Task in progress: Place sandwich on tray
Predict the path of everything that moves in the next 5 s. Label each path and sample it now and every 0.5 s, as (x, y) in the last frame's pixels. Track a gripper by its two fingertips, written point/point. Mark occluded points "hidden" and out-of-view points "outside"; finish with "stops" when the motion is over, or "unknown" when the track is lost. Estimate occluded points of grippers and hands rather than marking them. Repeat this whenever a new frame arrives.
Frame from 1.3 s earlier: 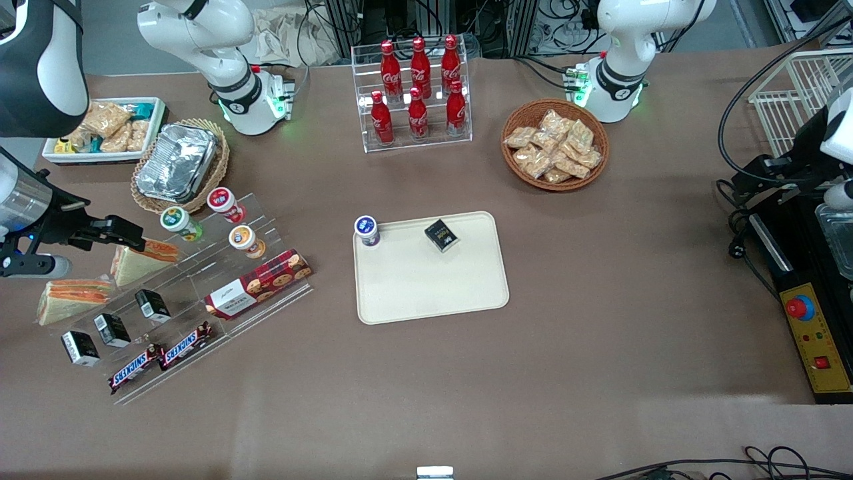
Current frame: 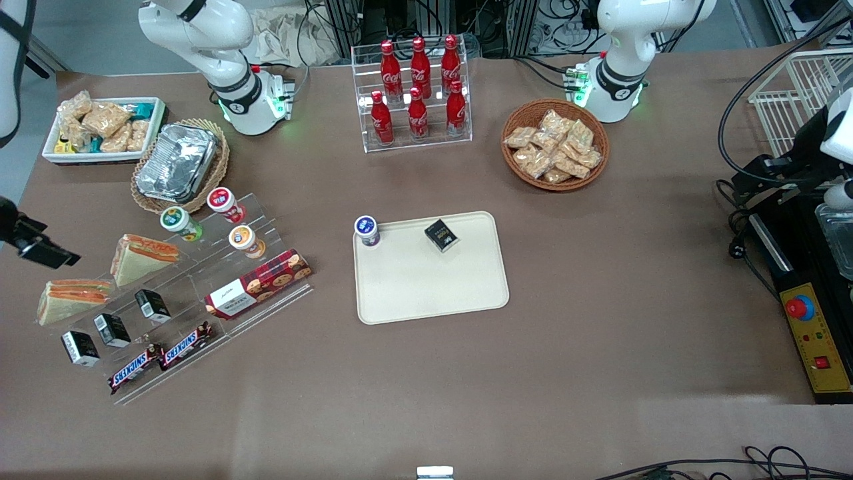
wrapped triangular sandwich: (72, 299) (72, 299) (72, 299) (73, 299) (67, 299) (55, 293) (167, 292) (311, 277) (389, 281) (425, 283) (429, 284)
gripper: (46, 232)/(76, 261) (25, 257)/(23, 299) (49, 277)/(46, 317) (69, 282)/(65, 319) (68, 303)/(66, 319) (59, 296)/(62, 305) (171, 288)/(179, 289) (309, 264)/(318, 260) (386, 278)/(391, 271) (427, 286)/(429, 279) (432, 296)/(437, 280)

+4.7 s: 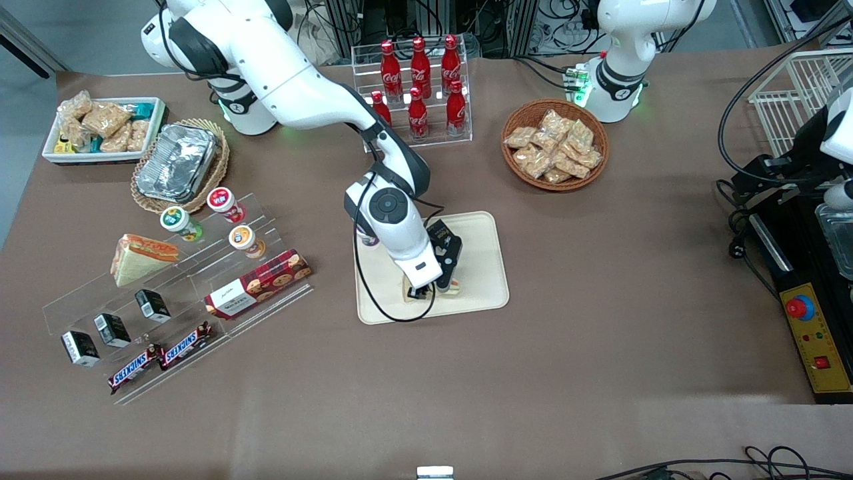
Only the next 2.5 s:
gripper: (430, 291)/(432, 284) (430, 300)/(438, 275) (421, 300)/(435, 268) (320, 275)/(357, 247) (129, 279)/(183, 265) (46, 255)/(101, 250)

